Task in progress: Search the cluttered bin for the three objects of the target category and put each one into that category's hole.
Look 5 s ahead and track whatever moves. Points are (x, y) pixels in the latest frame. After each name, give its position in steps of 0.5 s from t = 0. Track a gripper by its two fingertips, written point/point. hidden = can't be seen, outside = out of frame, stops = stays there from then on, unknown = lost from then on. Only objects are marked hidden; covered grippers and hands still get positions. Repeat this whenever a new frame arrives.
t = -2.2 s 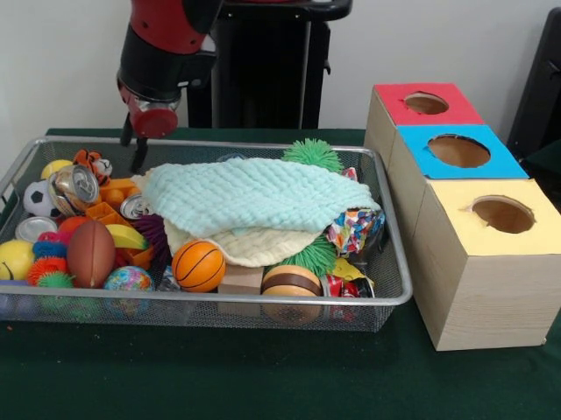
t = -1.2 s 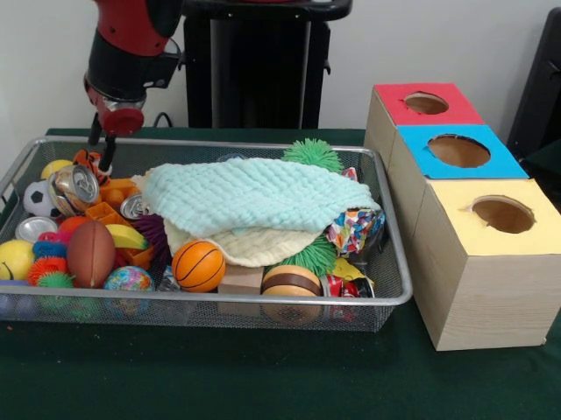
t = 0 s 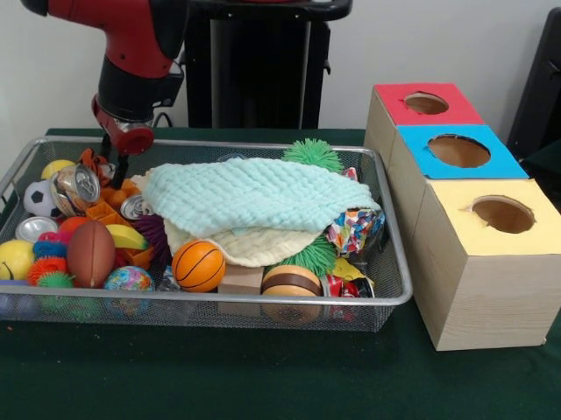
orange plush tiger: (96, 168) (94, 166) (90, 163) (81, 145) (94, 115) (132, 81) (200, 53) (286, 51) (344, 61) (354, 62) (378, 69)
gripper: (112, 183)/(100, 166) (104, 170)/(103, 169) (100, 167)/(100, 167) (92, 145)/(92, 144) (114, 112)/(114, 112) (163, 72)/(163, 72) (229, 47)/(229, 47) (325, 57)/(325, 56) (361, 65)/(360, 64) (367, 64)/(367, 64) (398, 72)/(398, 71)

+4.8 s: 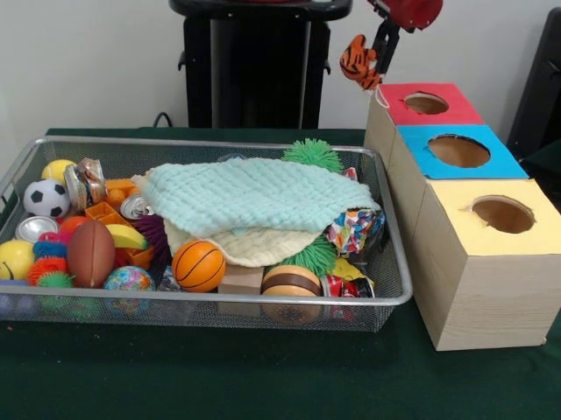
orange plush tiger: (361, 63) (394, 74) (413, 87) (416, 89) (421, 94) (424, 97) (424, 97) (424, 97) (422, 96) stops
gripper: (372, 65)/(372, 65) (406, 75)/(405, 75) (423, 89)/(423, 88) (427, 94)/(426, 93) (434, 103)/(425, 88) (442, 105)/(432, 88) (453, 101)/(443, 85) (456, 89)/(452, 82) (430, 80)/(430, 80) (403, 80)/(403, 80) (380, 113)/(380, 113)

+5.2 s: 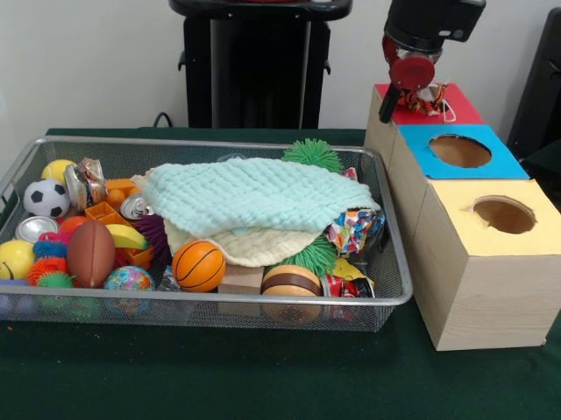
gripper: (382, 115)/(382, 115) (384, 113)/(384, 113) (389, 106)/(389, 106) (417, 65)/(417, 65) (424, 58)/(424, 58) (417, 92)/(417, 92) (417, 108)/(417, 108) (418, 107)/(418, 107) (415, 80)/(415, 80) (380, 68)/(380, 68) (330, 65)/(330, 65)

